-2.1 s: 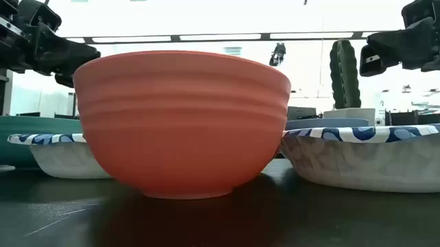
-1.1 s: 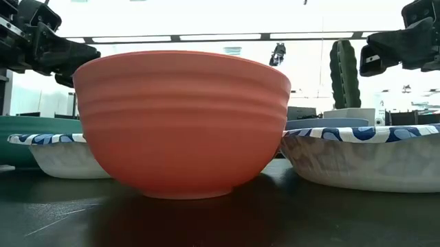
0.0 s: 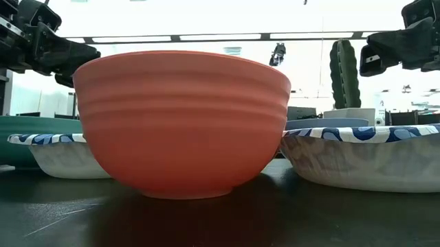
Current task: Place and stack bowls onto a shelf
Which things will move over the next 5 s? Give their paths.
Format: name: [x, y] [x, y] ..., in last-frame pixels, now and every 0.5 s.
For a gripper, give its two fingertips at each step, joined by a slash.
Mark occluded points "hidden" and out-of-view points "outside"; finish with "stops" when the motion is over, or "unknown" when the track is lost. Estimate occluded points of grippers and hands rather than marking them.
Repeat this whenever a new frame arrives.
left gripper: [100, 54]/[84, 85] [100, 54]/[84, 85] [100, 54]/[84, 85] [100, 54]/[84, 85] [100, 54]/[84, 85] [99, 46]/[83, 82] [97, 17]/[81, 71] [106, 21]/[81, 66] [116, 36]/[90, 53] [120, 65]/[99, 70] [122, 105]/[110, 108]
right gripper: [368, 38]/[362, 74] [368, 38]/[362, 74] [368, 38]/[362, 74] [368, 38]/[362, 74] [368, 38]/[362, 74] [367, 36]/[362, 74] [363, 22]/[362, 69] [367, 0]/[364, 41] [362, 0]/[361, 20] [360, 0]/[360, 10] [360, 0]/[359, 11]

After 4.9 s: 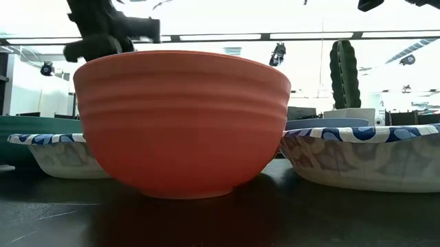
left gripper: [121, 96]/[107, 100] [128, 140]/[120, 139] [122, 143]/[120, 143] [122, 121]/[119, 121] [140, 60]/[137, 60] [134, 55]/[132, 55] [132, 87]/[130, 87] [136, 89]/[132, 90] [143, 85]/[132, 87] [131, 89]/[117, 89] [100, 62]/[75, 52]
right gripper: [360, 0]/[360, 10] [360, 0]/[359, 14] [360, 0]/[359, 14] [360, 0]/[359, 14] [360, 0]/[359, 14] [360, 0]/[359, 14] [360, 0]/[359, 14] [360, 0]/[359, 14] [360, 0]/[359, 14] [359, 0]/[359, 15] [359, 0]/[358, 18]

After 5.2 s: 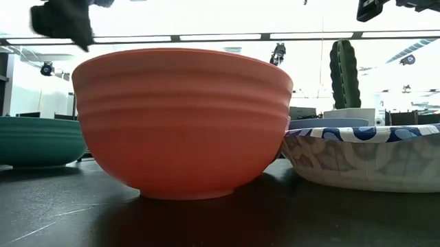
teal ribbed bowl: [38, 141] [38, 141] [40, 137] [51, 117] [155, 48] [205, 60] hidden hidden hidden hidden hidden
left gripper: [88, 51]/[58, 37] [56, 95]/[46, 87] [35, 125]/[40, 122] [53, 95]/[56, 92] [140, 35]/[142, 32] [201, 59]/[202, 58] [201, 77]/[198, 78] [203, 63]/[194, 67] [197, 47]/[177, 43] [182, 71]/[161, 66] [175, 100]/[161, 100]
right gripper: [359, 0]/[358, 20] [359, 0]/[358, 21] [359, 0]/[358, 23] [359, 0]/[358, 24] [359, 0]/[358, 27] [359, 0]/[358, 27] [359, 0]/[358, 27] [359, 0]/[358, 28] [358, 0]/[359, 30] stops

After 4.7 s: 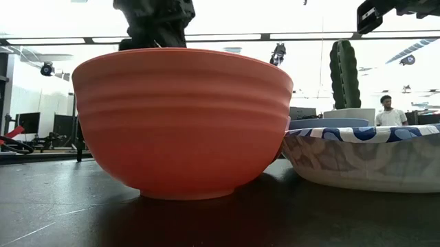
coral red ribbed bowl: [182, 121] [178, 120] [174, 118] stops
pink bowl: [230, 143] [228, 142] [227, 140] [221, 115] [212, 75] [204, 42] hidden hidden hidden hidden hidden
left gripper: [175, 91]/[157, 91] [175, 107]/[164, 106] [176, 123]/[171, 121] [178, 106]/[177, 105] [182, 68]/[183, 66] [186, 39]/[188, 38] [189, 49]/[190, 48] [193, 59]/[191, 59] [198, 52]/[192, 53] [202, 52]/[192, 56] [202, 60]/[192, 64]
right gripper: [358, 0]/[359, 33] [358, 0]/[359, 35] [358, 0]/[359, 36] [357, 0]/[359, 37] [357, 0]/[359, 37] [357, 0]/[359, 37] [357, 0]/[359, 39] stops

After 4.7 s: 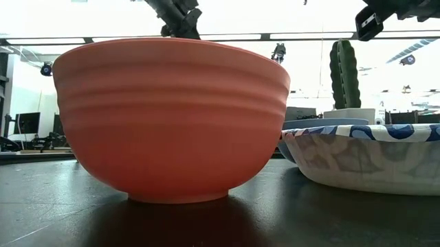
left gripper: [203, 58]/[192, 62] [202, 61]/[192, 66] [201, 64]/[192, 70] [196, 84]/[188, 88] [192, 86]/[186, 90] [197, 79]/[191, 83] [192, 77]/[185, 81] [191, 76]/[183, 80] [188, 44]/[165, 48] [167, 43]/[134, 45] [134, 67]/[111, 71]
right gripper: [355, 0]/[360, 41] [350, 0]/[359, 43] [345, 1]/[357, 44] [338, 7]/[353, 47] [338, 7]/[353, 47] [338, 6]/[353, 46] [337, 5]/[353, 45] [337, 3]/[352, 44] [337, 2]/[352, 43] [338, 2]/[351, 41] [337, 1]/[350, 38]

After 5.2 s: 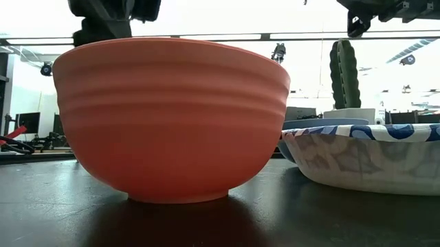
white bowl: hidden hidden hidden hidden hidden [39, 47] [164, 5] hidden hidden hidden hidden
left gripper: [118, 80]/[102, 81] [5, 12]/[0, 14] outside outside outside outside outside outside [139, 63]/[134, 64] [142, 51]/[132, 54] outside
right gripper: [336, 0]/[350, 36] [336, 0]/[349, 34] [337, 0]/[349, 30] [337, 0]/[350, 27] [338, 0]/[350, 24] [338, 0]/[350, 24] [338, 0]/[350, 25] [338, 0]/[350, 27] [338, 0]/[350, 30] [338, 0]/[350, 31] [336, 5]/[352, 49]

